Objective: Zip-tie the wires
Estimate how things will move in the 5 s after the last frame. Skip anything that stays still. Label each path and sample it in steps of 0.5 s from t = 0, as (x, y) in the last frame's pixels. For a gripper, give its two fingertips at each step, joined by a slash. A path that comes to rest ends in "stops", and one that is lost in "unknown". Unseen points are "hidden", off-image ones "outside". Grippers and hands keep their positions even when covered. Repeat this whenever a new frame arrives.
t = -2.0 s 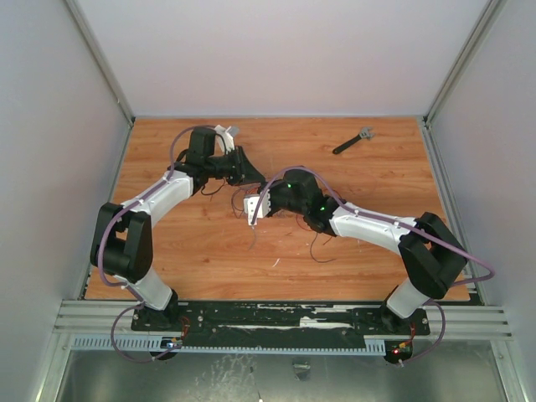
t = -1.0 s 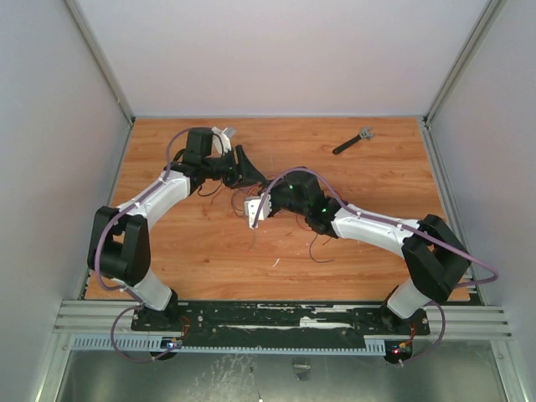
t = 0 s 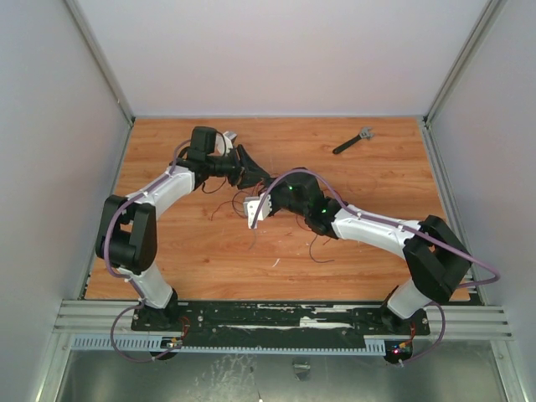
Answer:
black zip tie: hidden hidden hidden (263, 166) (260, 161) (260, 160) (259, 159) (258, 157) (257, 156) (254, 148) (252, 142)
left gripper: (271, 176)/(257, 185) (273, 173)/(255, 185) (272, 173)/(263, 180) (270, 174)/(269, 177) (268, 173)/(267, 175) (267, 172)/(266, 174) (266, 171)/(265, 173) (265, 170)/(265, 172) (265, 170)/(264, 172) (263, 163)/(262, 165) (261, 158)/(261, 160)
right gripper: (259, 185)/(257, 190) (255, 186)/(254, 192) (255, 186)/(254, 192) (255, 184)/(254, 192) (255, 182)/(253, 193) (260, 176)/(258, 196) (264, 176)/(259, 203) (267, 177)/(261, 209) (279, 174)/(269, 208) (289, 169)/(278, 199) (286, 164)/(276, 187)

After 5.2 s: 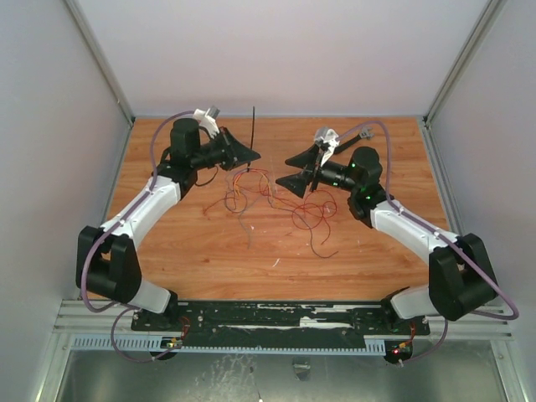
bundle of coloured wires: (276, 203) (272, 200) (267, 198) (267, 198) (267, 198) (267, 198) (266, 197) (262, 196) stops
black zip tie: (251, 139) (249, 134) (244, 128) (243, 128) (243, 128) (242, 128) (238, 127) (230, 124) stops
left gripper: (260, 155)/(260, 157) (258, 151)/(258, 153) (254, 146)/(253, 148) (253, 146)/(252, 148) (253, 146)/(252, 148) (253, 146)/(252, 148) (248, 144)/(248, 146) (241, 141)/(241, 143) stops
right gripper: (285, 162)/(275, 181) (278, 159)/(271, 175) (279, 162)/(274, 176) (274, 171)/(270, 181) (267, 173)/(264, 182) (262, 176)/(261, 182) (264, 177)/(264, 180) (272, 176)/(272, 179) (276, 175)/(275, 180) (277, 169)/(275, 175) (274, 167)/(272, 172)

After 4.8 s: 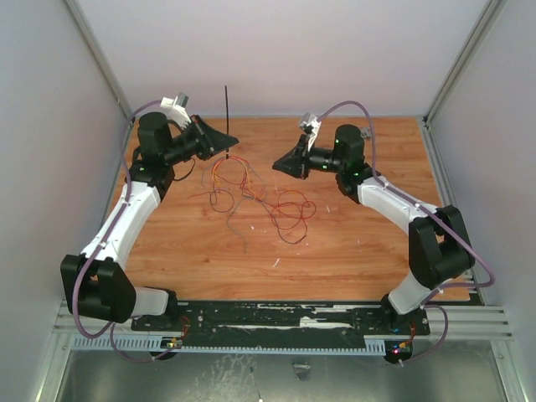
black zip tie: (227, 122) (227, 122) (227, 122) (227, 122) (227, 122) (227, 122) (226, 123) (220, 118) (219, 118) stops
left gripper: (239, 140)/(238, 142) (239, 140)/(238, 142) (239, 140)/(238, 142) (239, 140)/(238, 142) (239, 139)/(238, 142) (239, 140)/(239, 142) (239, 140)/(238, 143) (233, 136)/(233, 138) (231, 135)/(231, 137) stops
right gripper: (274, 163)/(272, 168) (275, 173)/(272, 178) (252, 205)/(250, 212) (246, 203)/(244, 211) (243, 190)/(240, 198) (242, 184)/(238, 191) (242, 185)/(241, 188) (257, 193)/(256, 195) (279, 187)/(278, 189) (294, 183)/(293, 185) (300, 181)/(299, 183)

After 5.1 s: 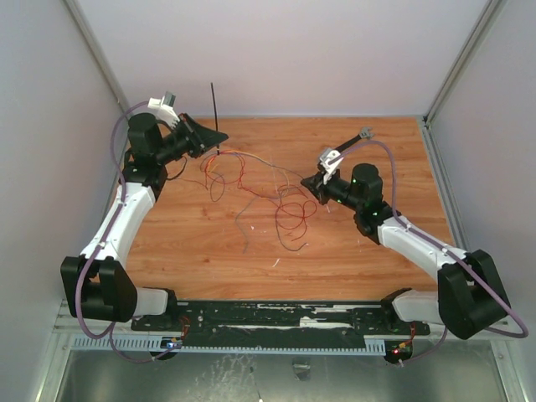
bundle of coloured wires: (257, 191) (259, 190) (262, 194) (264, 208) (261, 211) (259, 213) (259, 214) (259, 216) (259, 213) stops
black zip tie: (215, 118) (214, 119) (216, 128) (218, 154) (219, 165) (221, 167) (225, 167) (231, 167) (231, 165) (231, 162) (230, 157)
left gripper: (229, 136)/(228, 138) (227, 135)/(226, 138) (229, 143)/(228, 145) (232, 165)/(231, 167) (233, 175)/(232, 177) (235, 178)/(234, 179) (238, 178)/(237, 179) (242, 177)/(242, 179) (244, 174)/(243, 176) (245, 170)/(244, 172) (244, 166)/(243, 168)
right gripper: (301, 181)/(301, 183) (309, 179)/(308, 181) (306, 180)/(302, 186) (288, 179)/(280, 193) (266, 178)/(258, 198) (251, 176)/(246, 195) (245, 186)/(247, 194) (242, 191)/(243, 201) (240, 200)/(239, 213) (240, 205)/(237, 221) (248, 200)/(240, 217)

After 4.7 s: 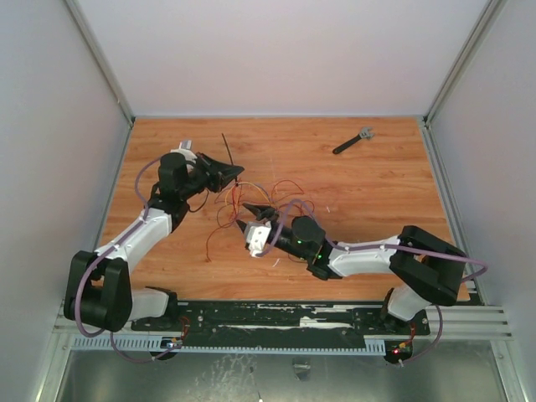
bundle of coloured wires: (259, 209) (259, 211) (261, 211) (263, 213) (263, 214) (263, 214) (265, 214) (265, 214) (265, 214) (266, 214) (271, 216)
black zip tie: (230, 160) (230, 155) (230, 152) (232, 152) (235, 156) (238, 162) (241, 168) (247, 171) (265, 152) (259, 178) (268, 181)
left gripper: (245, 168)/(244, 170) (244, 164)/(243, 166) (244, 162)/(243, 164) (245, 163)/(244, 165) (248, 164)/(247, 168) (251, 162)/(249, 167) (250, 156)/(249, 160) (259, 156)/(258, 159) (283, 146)/(282, 149) (274, 140)/(274, 143) (261, 159)/(261, 162)
right gripper: (243, 204)/(236, 220) (253, 196)/(244, 215) (259, 178)/(247, 202) (253, 165)/(241, 190) (245, 170)/(239, 184) (245, 176)/(244, 180) (252, 177)/(251, 181) (254, 178)/(254, 182) (253, 179)/(252, 182) (257, 180)/(256, 184) (265, 183)/(264, 186)

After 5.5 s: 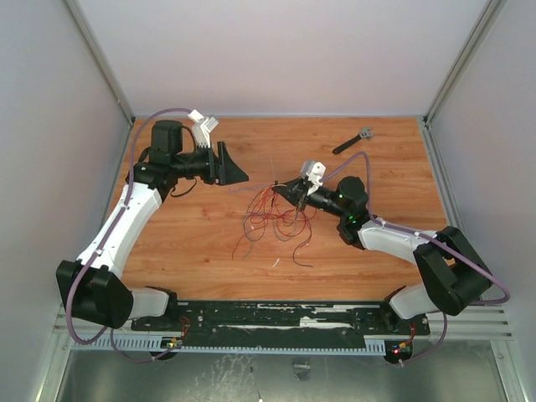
left gripper: (249, 178)/(249, 180) (251, 188)/(251, 191) (254, 188)/(254, 190) (255, 188)/(255, 190) (255, 189)/(255, 193) (253, 188)/(254, 194) (254, 186)/(254, 192) stops

